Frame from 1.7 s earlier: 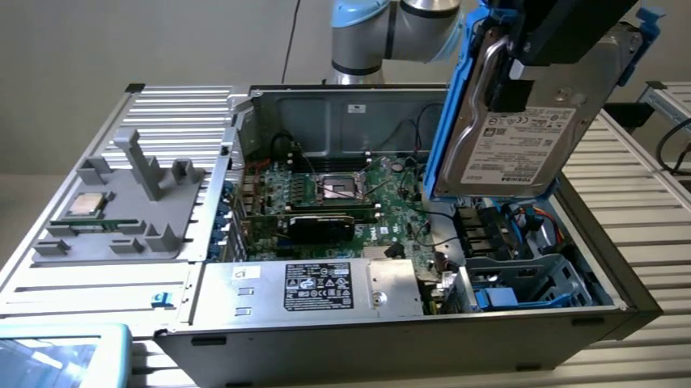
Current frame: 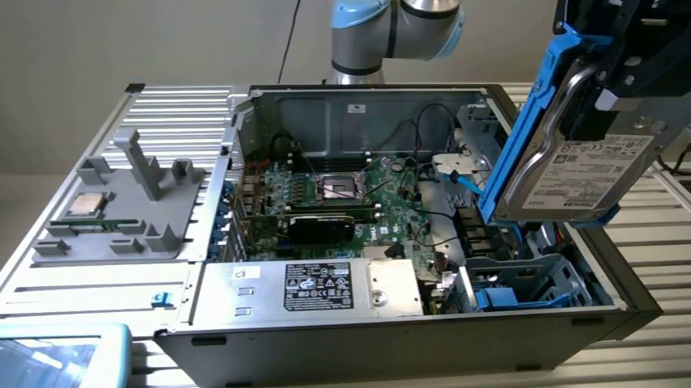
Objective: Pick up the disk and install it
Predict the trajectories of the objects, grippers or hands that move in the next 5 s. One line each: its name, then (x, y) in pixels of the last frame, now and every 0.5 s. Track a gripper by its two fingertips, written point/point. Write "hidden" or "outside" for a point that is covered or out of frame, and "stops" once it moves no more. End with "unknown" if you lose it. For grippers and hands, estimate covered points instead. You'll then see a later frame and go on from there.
hard disk in blue caddy: (591, 136) (593, 150) (593, 161) (590, 167) (587, 173) (586, 176) (586, 176) (585, 179) (583, 183) (580, 191) (577, 198)
gripper: (558, 111)/(577, 134) (564, 123)/(583, 146) (562, 135)/(580, 158) (558, 146)/(575, 169) (556, 153)/(573, 177) (556, 153)/(573, 177) (556, 153)/(573, 177) (556, 153)/(573, 177) (552, 160)/(568, 184) (548, 169)/(564, 193) (545, 177)/(560, 201)

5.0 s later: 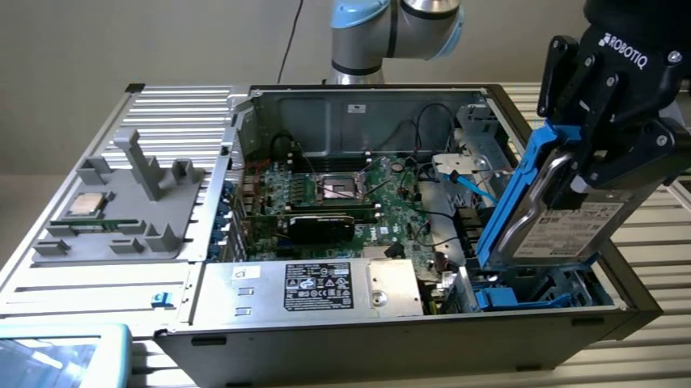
hard disk in blue caddy: (577, 198) (574, 202) (571, 205) (568, 209) (566, 212) (565, 213) (564, 214) (563, 215) (562, 216) (561, 219) (560, 222)
gripper: (545, 177)/(560, 201) (540, 185)/(555, 209) (536, 192)/(550, 216) (535, 193)/(549, 217) (534, 192)/(548, 216) (533, 192)/(546, 216) (533, 193)/(546, 217) (533, 194)/(547, 218) (532, 197)/(546, 221) (530, 200)/(544, 224) (529, 203)/(542, 228)

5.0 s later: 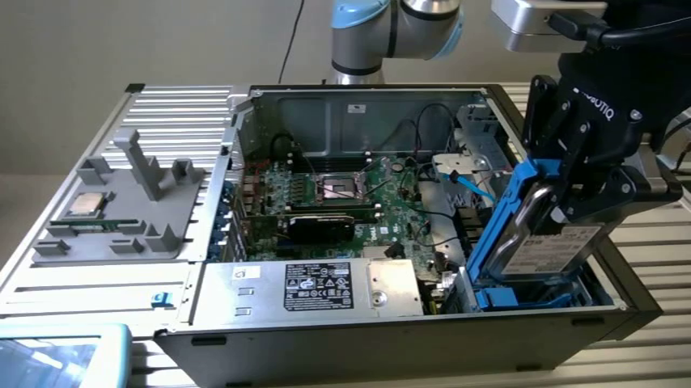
hard disk in blue caddy: (560, 222) (559, 224) (558, 226) (557, 228) (555, 230) (555, 230) (554, 230) (554, 230) (553, 231) stops
gripper: (529, 203)/(542, 228) (529, 206)/(543, 231) (528, 209)/(542, 234) (526, 212)/(540, 236) (525, 213)/(539, 238) (525, 215)/(538, 239) (524, 214)/(537, 239) (524, 213)/(537, 238) (523, 215)/(536, 239) stops

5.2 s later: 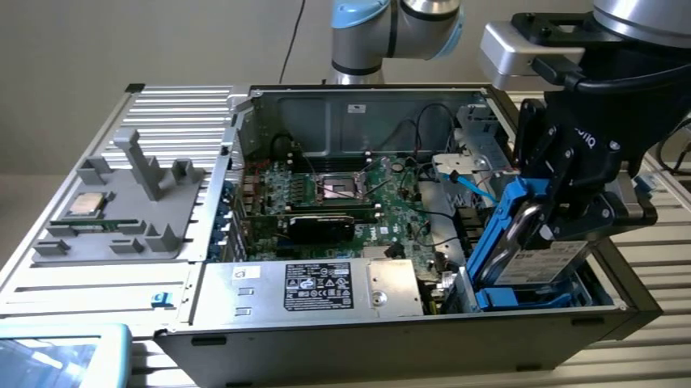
hard disk in blue caddy: (551, 235) (517, 282) (504, 301) stops
gripper: (520, 219)/(533, 243) (519, 216)/(535, 247) (519, 210)/(541, 252) (519, 210)/(541, 252) (518, 210)/(541, 252) (518, 210)/(540, 252) (517, 210)/(539, 252) (521, 210)/(544, 252) (538, 209)/(562, 251) (546, 207)/(571, 249) (552, 206)/(576, 246)

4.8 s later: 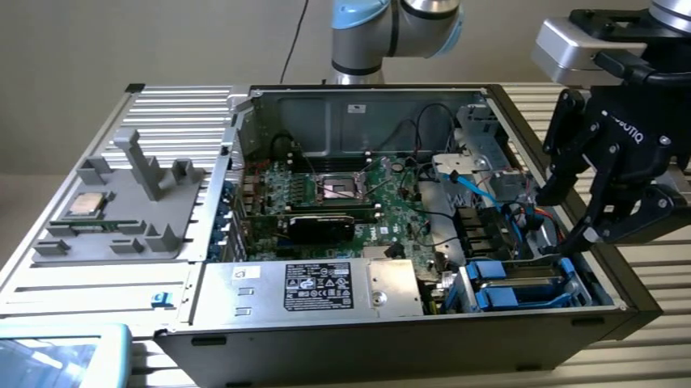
gripper: (549, 206)/(574, 247) (558, 205)/(583, 245) (560, 202)/(585, 240) (558, 196)/(582, 232) (557, 192)/(579, 227) (556, 190)/(578, 224) (552, 192)/(572, 226) (551, 196)/(567, 229) (548, 198)/(562, 232) (541, 200)/(553, 233) (535, 201)/(546, 234)

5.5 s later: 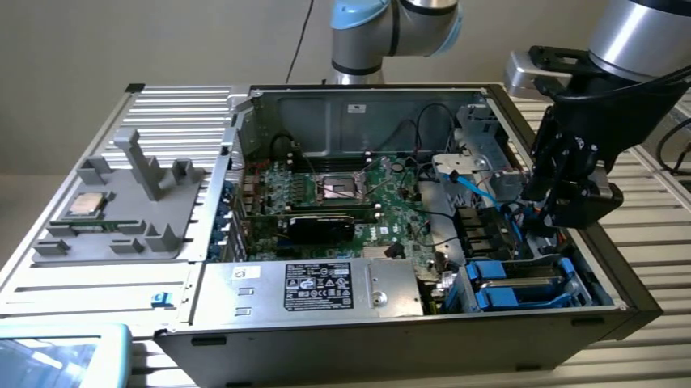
gripper: (533, 201)/(542, 234) (532, 202)/(539, 234) (531, 203)/(536, 234) (529, 203)/(533, 234) (528, 201)/(531, 232) (529, 202)/(528, 232) (527, 204)/(525, 234) (529, 206)/(525, 236) (523, 207)/(519, 237) stops

